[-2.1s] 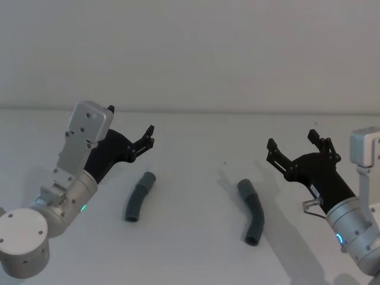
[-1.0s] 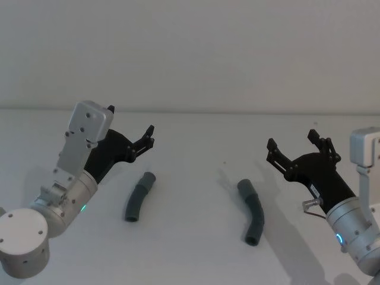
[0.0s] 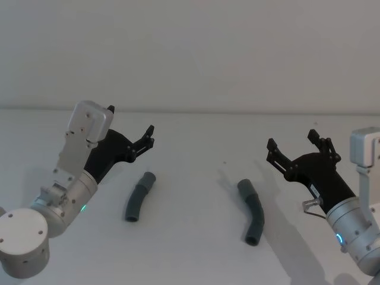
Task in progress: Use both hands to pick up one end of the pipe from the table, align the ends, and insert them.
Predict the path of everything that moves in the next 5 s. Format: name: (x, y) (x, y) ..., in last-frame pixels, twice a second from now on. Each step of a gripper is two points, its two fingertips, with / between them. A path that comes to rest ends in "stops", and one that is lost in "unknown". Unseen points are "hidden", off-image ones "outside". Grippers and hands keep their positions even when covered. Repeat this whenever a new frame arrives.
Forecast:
robot's left gripper: (114, 108)/(151, 129) (114, 108)/(151, 129) (119, 113)/(155, 135) (127, 134)/(161, 156) (122, 153)/(156, 173) (120, 162)/(155, 181) (119, 165)/(154, 183) (119, 166)/(154, 184) (119, 166)/(154, 184) (119, 168)/(154, 186) (119, 172)/(154, 190)

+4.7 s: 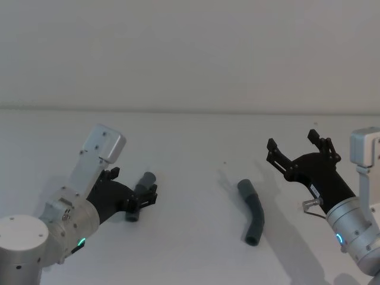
robot's left gripper: (119, 171)/(154, 189) (120, 171)/(154, 189) (121, 172)/(155, 189) (121, 173)/(154, 190) (120, 174)/(152, 192) (120, 174)/(152, 192) (121, 173)/(153, 192) (121, 174)/(153, 192) (124, 174)/(156, 193) (133, 178)/(152, 190) (137, 181)/(148, 187)

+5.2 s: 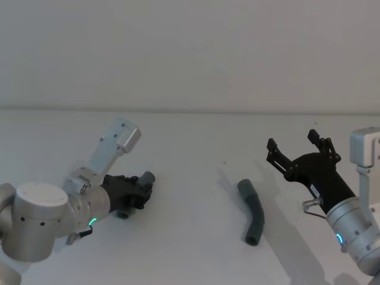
robot's right gripper: (271, 140)/(311, 130) (271, 140)/(311, 130) (266, 147)/(306, 135) (259, 172)/(296, 157) (245, 196)/(279, 175) (240, 202)/(273, 181) (240, 203)/(274, 187) (239, 206)/(274, 191) (238, 209)/(272, 196) (235, 213)/(269, 200) (232, 213)/(265, 200)

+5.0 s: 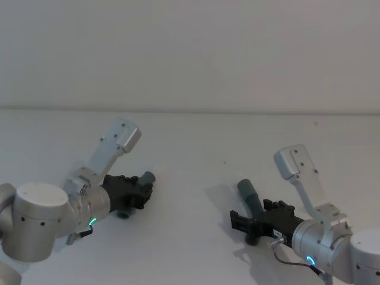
gray hose with white connector: (137, 192) (137, 192) (137, 192) (137, 192) (139, 186) (144, 171) (153, 156) (161, 150) (167, 158) (172, 166) (175, 174)
gray hose with wide socket: (253, 211) (246, 211) (247, 213) (248, 214) (246, 210) (247, 196) (253, 181) (259, 175) (263, 184) (266, 190) (267, 193)
robot's left gripper: (137, 181)/(149, 187) (137, 181)/(149, 187) (137, 181)/(149, 187) (137, 181)/(149, 187) (139, 179)/(150, 185) (141, 154)/(152, 162) (153, 138)/(164, 147) (167, 138)/(177, 147) (176, 148)/(184, 158) (178, 162)/(184, 173) (183, 170)/(187, 181)
robot's right gripper: (232, 213)/(265, 200) (239, 210)/(256, 203) (246, 208)/(251, 206) (246, 208)/(250, 206) (245, 206)/(249, 204) (242, 187)/(246, 185) (250, 172)/(254, 169) (257, 174)/(260, 169) (262, 184)/(264, 179) (267, 192)/(269, 187) (269, 199)/(271, 194)

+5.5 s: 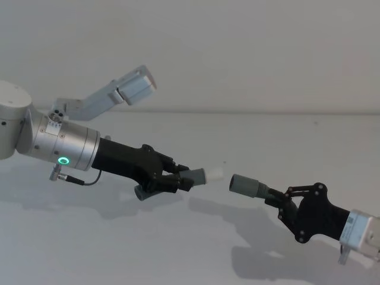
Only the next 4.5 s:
gray hose with white connector: (178, 181) (178, 183) (176, 182) (177, 184) (178, 185) (178, 188) (179, 189) (181, 191) (182, 192) (183, 193)
gray hose with wide socket: (268, 197) (266, 192) (264, 192) (262, 194) (261, 197) (261, 197) (262, 196) (260, 196) stops
robot's left gripper: (187, 175)/(191, 185) (187, 178)/(190, 188) (185, 177)/(188, 187) (187, 179)/(189, 189) (187, 181)/(190, 190) (187, 183)/(190, 193) (188, 185)/(191, 194) (190, 183)/(192, 193) (193, 185)/(195, 195) (193, 188)/(195, 198)
robot's right gripper: (267, 198)/(269, 193) (265, 192)/(267, 187) (263, 193)/(265, 188) (262, 196)/(264, 191) (260, 199)/(262, 194) (260, 199)/(262, 194) (260, 199)/(262, 194) (259, 200)/(261, 195) (256, 200)/(258, 195) (254, 200)/(256, 194)

